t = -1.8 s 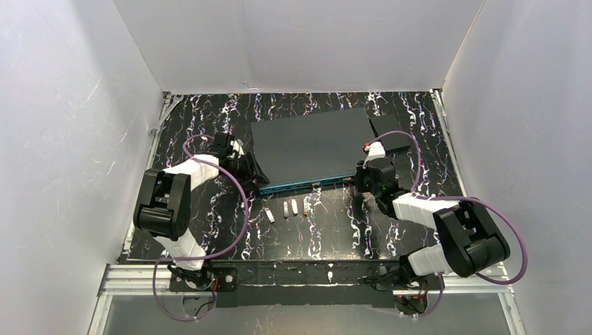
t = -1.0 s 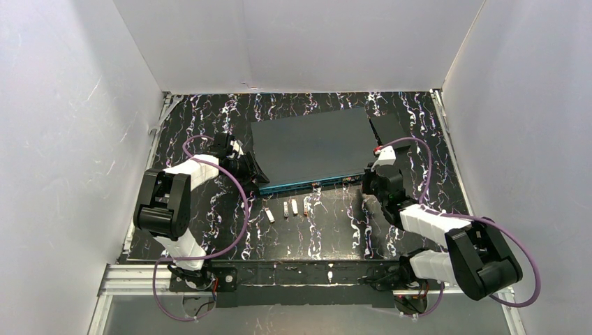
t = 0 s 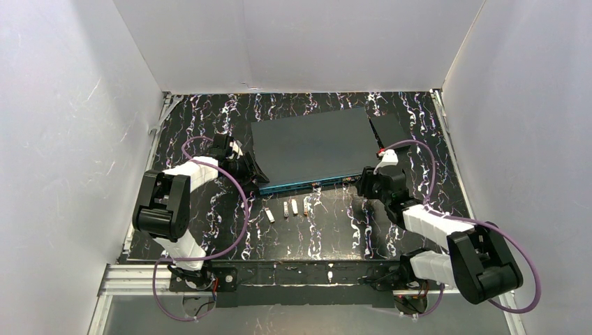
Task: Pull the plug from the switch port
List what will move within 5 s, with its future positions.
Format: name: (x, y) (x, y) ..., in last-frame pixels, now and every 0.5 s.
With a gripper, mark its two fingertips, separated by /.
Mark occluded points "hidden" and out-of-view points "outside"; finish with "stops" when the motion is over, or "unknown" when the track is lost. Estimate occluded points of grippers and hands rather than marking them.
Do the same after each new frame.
robot's right gripper: (357, 183)/(367, 183) (355, 182)/(364, 182) (354, 177)/(358, 177) (355, 174)/(358, 174) (357, 174)/(360, 174) (365, 172)/(365, 172) (365, 174)/(378, 177) (361, 180)/(371, 190) (359, 178)/(362, 187) (360, 177)/(362, 185) (358, 173)/(359, 179)

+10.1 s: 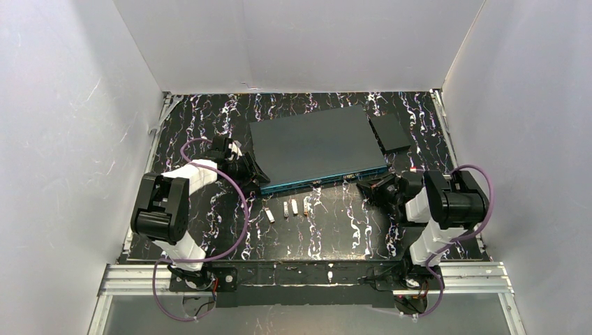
robot's left gripper: (261, 188)/(270, 180) (258, 181)/(268, 175) (252, 174)/(264, 168) stops
robot's right gripper: (359, 182)/(359, 182) (361, 180)/(363, 182) (358, 172)/(369, 176) (360, 181)/(370, 190) (359, 179)/(366, 187) (356, 179)/(359, 187) (356, 184)/(357, 188) (352, 182)/(353, 188) (357, 179)/(357, 186) (357, 178)/(357, 184) (354, 176)/(354, 181)

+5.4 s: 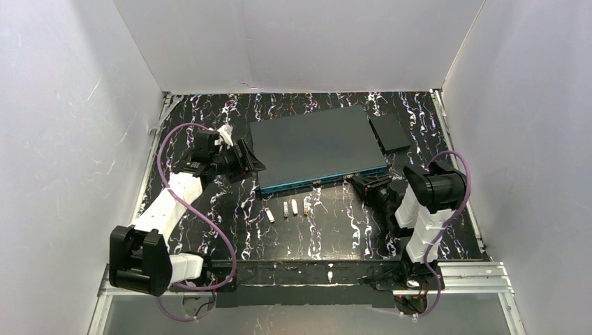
robot's right gripper: (355, 176)/(355, 180) (354, 177)/(354, 178) (356, 180)/(356, 180) (356, 180)/(356, 183) (363, 179)/(370, 184) (361, 177)/(371, 179) (353, 175)/(364, 175) (354, 174)/(364, 173) (357, 172)/(357, 172) (358, 171)/(358, 171) (361, 177)/(361, 177)

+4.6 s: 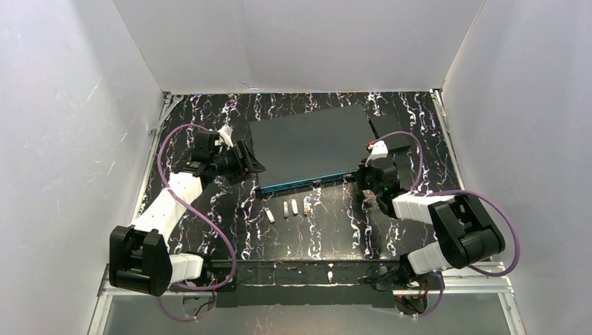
robot's left gripper: (252, 176)/(265, 169) (254, 175)/(264, 168) (297, 181)/(305, 180) (325, 196)/(331, 196) (330, 194)/(331, 194) stops
robot's right gripper: (359, 173)/(359, 173) (361, 178)/(361, 178) (362, 179)/(362, 179) (362, 179)/(362, 179) (362, 179)/(362, 179) (363, 181)/(363, 181) (363, 183)/(363, 183) (366, 180)/(366, 180) (362, 183)/(371, 183) stops

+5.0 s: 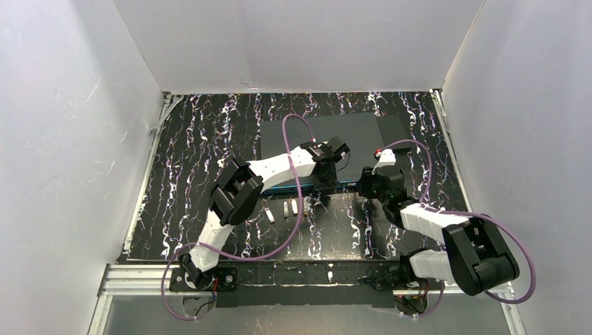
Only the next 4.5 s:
robot's right gripper: (359, 182)/(368, 182) (363, 180)/(363, 180) (363, 180)/(363, 180) (364, 185)/(364, 185) (365, 191)/(365, 191) (360, 194)/(370, 194) (361, 182)/(368, 182) (363, 180)/(363, 180) (362, 179)/(362, 179) (362, 185)/(362, 185)

